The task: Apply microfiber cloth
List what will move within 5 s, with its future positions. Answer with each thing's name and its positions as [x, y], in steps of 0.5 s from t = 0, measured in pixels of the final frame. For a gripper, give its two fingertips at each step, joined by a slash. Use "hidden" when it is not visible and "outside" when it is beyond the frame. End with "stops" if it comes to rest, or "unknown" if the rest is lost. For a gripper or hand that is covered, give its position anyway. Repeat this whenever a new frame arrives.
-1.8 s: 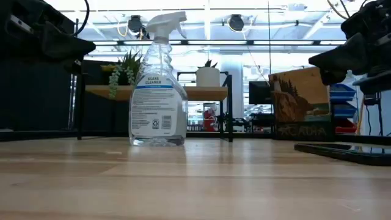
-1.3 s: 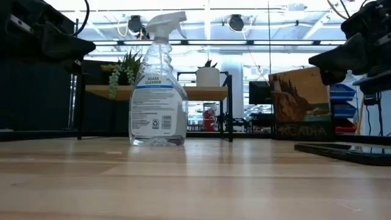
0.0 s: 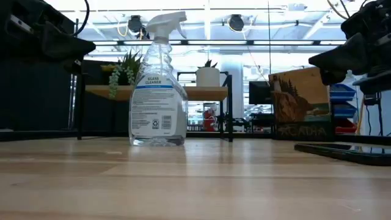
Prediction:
left gripper: [95, 46]/[82, 71] [95, 46]/[82, 71] [95, 46]/[82, 71] [97, 45]/[82, 70] [100, 42]/[83, 68] [103, 56]/[86, 75] [124, 63]/[110, 71] [179, 84]/[167, 85] [252, 116]/[241, 116] [299, 144]/[291, 143] [318, 153]/[312, 152]
right gripper: [309, 61]/[324, 82] [309, 60]/[324, 84] [309, 59]/[325, 86] [311, 59]/[332, 83] [315, 59]/[343, 77] [352, 106]/[368, 108] [365, 142]/[357, 127] [368, 152]/[349, 132] [366, 151]/[343, 133] [364, 151]/[339, 133] [362, 150]/[337, 132]

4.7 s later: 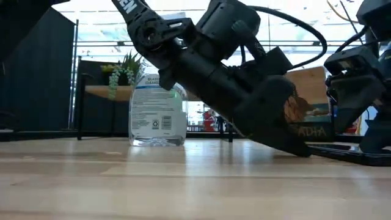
glass cleaner spray bottle: [159, 87] [159, 87] [159, 87] [159, 87] [159, 87] [159, 87] [161, 87] [173, 88] [182, 89] [188, 88] [204, 83]
black smartphone: [353, 153] [358, 153] [355, 143] [349, 132] [325, 117] [285, 96] [246, 107] [223, 112] [258, 112] [245, 115] [246, 115]
left gripper: [310, 153]/[304, 152] [324, 153]/[318, 152] [328, 152]/[322, 152] [319, 132]/[314, 133] [248, 53]/[244, 56] [146, 57]/[142, 56] [133, 81]/[131, 81] [149, 96]/[154, 87] [150, 90]/[156, 86] [155, 103]/[160, 98] [181, 71]/[157, 90]
right gripper: [363, 151]/[338, 133] [362, 150]/[337, 131] [347, 142]/[339, 129] [331, 133]/[338, 125] [308, 116]/[319, 110] [271, 97]/[283, 94] [234, 114]/[242, 107] [219, 117]/[225, 110] [254, 119]/[259, 111] [243, 118]/[246, 110] [241, 119]/[244, 111]

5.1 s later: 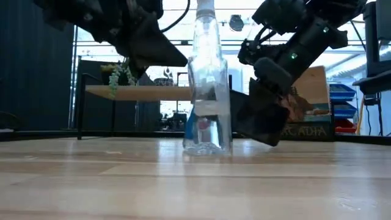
black smartphone: [247, 115] [261, 89] [270, 74] [270, 74] [270, 74] [270, 76] [270, 80] [269, 83] [269, 85] [267, 83] [256, 77]
left gripper: [187, 62]/[156, 87] [191, 38]/[179, 56] [194, 21]/[193, 38] [194, 15]/[193, 38] [194, 9]/[193, 38] [193, 8]/[193, 39] [195, 8]/[194, 40] [203, 6]/[200, 38] [215, 4]/[210, 35] [221, 4]/[216, 32] [220, 3]/[215, 30]
right gripper: [241, 120]/[244, 111] [254, 95]/[258, 88] [262, 81]/[267, 73] [262, 81]/[267, 73] [263, 81]/[268, 73] [263, 82]/[268, 75] [264, 85]/[268, 78] [263, 87]/[268, 81] [262, 90]/[267, 82] [258, 87]/[264, 81] [248, 81]/[254, 75]

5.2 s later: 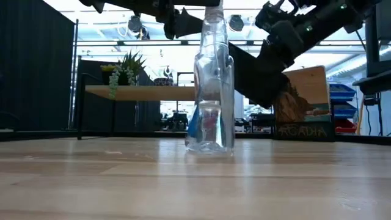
glass cleaner spray bottle: [213, 81] [215, 81] [213, 81] [209, 81] [205, 81] [201, 81] [199, 81] [198, 80] [196, 80] stops
black smartphone: [252, 74] [288, 95] [287, 94] [282, 92] [284, 101] [282, 114] [280, 118] [276, 106] [269, 88] [262, 69] [242, 43]
left gripper: [220, 2]/[214, 29] [220, 3]/[214, 29] [220, 3]/[212, 29] [217, 7]/[207, 33] [213, 15]/[200, 42] [211, 22]/[198, 46] [211, 24]/[198, 46] [212, 20]/[198, 43] [214, 14]/[199, 36] [216, 7]/[200, 30] [216, 5]/[200, 29]
right gripper: [244, 79]/[250, 73] [284, 102]/[286, 94] [282, 101]/[285, 93] [275, 101]/[280, 91] [278, 109]/[281, 99] [278, 118]/[280, 109] [279, 121]/[280, 112] [274, 109]/[276, 102] [264, 91]/[269, 85] [254, 74]/[261, 68] [232, 46]/[239, 45]

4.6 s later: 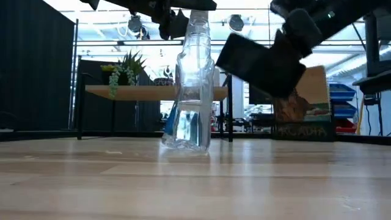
glass cleaner spray bottle: [194, 79] [195, 79] [196, 79] [197, 80] [195, 80] [191, 81] [182, 82] [173, 84] [169, 84] [169, 84] [172, 84]
black smartphone: [261, 65] [238, 38] [217, 24] [211, 26] [215, 33] [224, 53] [245, 69] [270, 85] [288, 83] [290, 57] [285, 68]
left gripper: [216, 6]/[200, 29] [216, 5]/[200, 29] [216, 5]/[200, 28] [215, 7]/[200, 27] [212, 8]/[197, 28] [205, 8]/[190, 31] [183, 27]/[173, 41] [158, 49]/[153, 52] [147, 40]/[142, 40] [149, 9]/[141, 10] [183, 12]/[174, 35]
right gripper: [252, 70]/[260, 64] [227, 39]/[234, 40] [205, 23]/[212, 28] [199, 26]/[206, 29] [204, 34]/[211, 35] [216, 54]/[222, 51] [239, 74]/[244, 68] [264, 94]/[268, 85] [282, 91]/[284, 82] [282, 62]/[286, 56] [279, 76]/[283, 67]

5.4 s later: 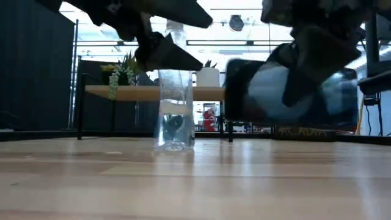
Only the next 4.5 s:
black smartphone: [290, 94] hidden hidden hidden hidden [374, 29] [327, 56] [291, 61] [261, 53] [236, 42]
pink microfiber cloth: hidden hidden hidden hidden hidden [345, 153] [325, 157] [318, 158] stops
left gripper: [212, 23]/[203, 67] [214, 27]/[203, 69] [215, 30]/[204, 71] [216, 32]/[204, 72] [216, 32]/[204, 72] [216, 32]/[203, 73] [216, 29]/[205, 71] [217, 20]/[205, 65] [219, 8]/[205, 56] [221, 19]/[207, 49]
right gripper: [287, 105]/[288, 92] outside outside outside outside [374, 40]/[378, 29] [330, 69]/[331, 56] [286, 76]/[290, 62] [243, 66]/[255, 54] [229, 48]/[236, 41]

